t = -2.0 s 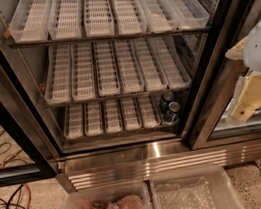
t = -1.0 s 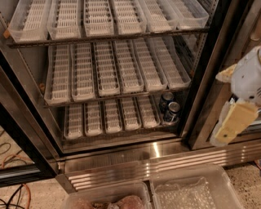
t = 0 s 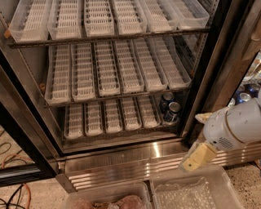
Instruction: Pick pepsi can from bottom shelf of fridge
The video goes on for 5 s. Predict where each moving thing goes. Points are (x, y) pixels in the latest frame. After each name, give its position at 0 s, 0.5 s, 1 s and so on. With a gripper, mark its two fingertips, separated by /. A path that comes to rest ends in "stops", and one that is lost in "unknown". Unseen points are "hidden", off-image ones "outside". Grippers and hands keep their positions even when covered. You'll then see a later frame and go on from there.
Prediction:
robot gripper: (181, 169)/(195, 117) (170, 165)/(189, 117) (156, 162)/(180, 123) (146, 158)/(174, 126) (146, 154)/(176, 124) (145, 151)/(176, 125) (143, 153)/(175, 133) (136, 156)/(170, 137) (131, 158)/(166, 140) (127, 158)/(164, 141) (124, 159)/(161, 142)

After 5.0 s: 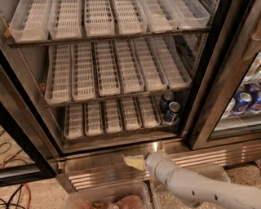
robot gripper: (124, 159)/(161, 142) (125, 153)/(163, 140) (130, 148)/(169, 139) (133, 145)/(175, 139) (133, 143)/(174, 138) (132, 141)/(171, 138) (129, 139)/(169, 136) (131, 134)/(170, 133) (133, 131)/(172, 131) (137, 130)/(178, 129) (140, 129)/(181, 131)

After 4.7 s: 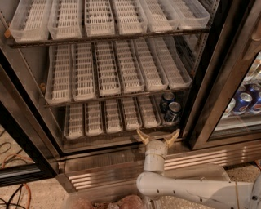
robot gripper: (138, 130)/(179, 129) (141, 128)/(183, 132) (139, 129)/(181, 134) (137, 130)/(178, 134) (136, 128)/(176, 131) (137, 125)/(175, 126) (140, 120)/(174, 121) (145, 119)/(180, 121) (151, 116)/(184, 120) (153, 116)/(183, 120) (155, 115)/(179, 118)

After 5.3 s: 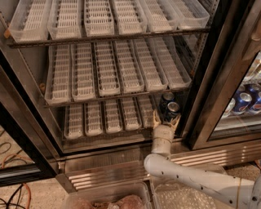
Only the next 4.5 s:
blue Pepsi can: (171, 112) (171, 112) (171, 112) (171, 112) (170, 112) (170, 113) (169, 113) (168, 108) (169, 105) (170, 104)
robot gripper: (155, 110)/(180, 115) (158, 108)/(181, 112) (162, 107)/(181, 110) (162, 107)/(180, 110) (162, 108)/(179, 111) (161, 108)/(179, 111) (161, 108)/(179, 111) (159, 105)/(178, 107) (159, 103)/(179, 103) (161, 102)/(181, 103)

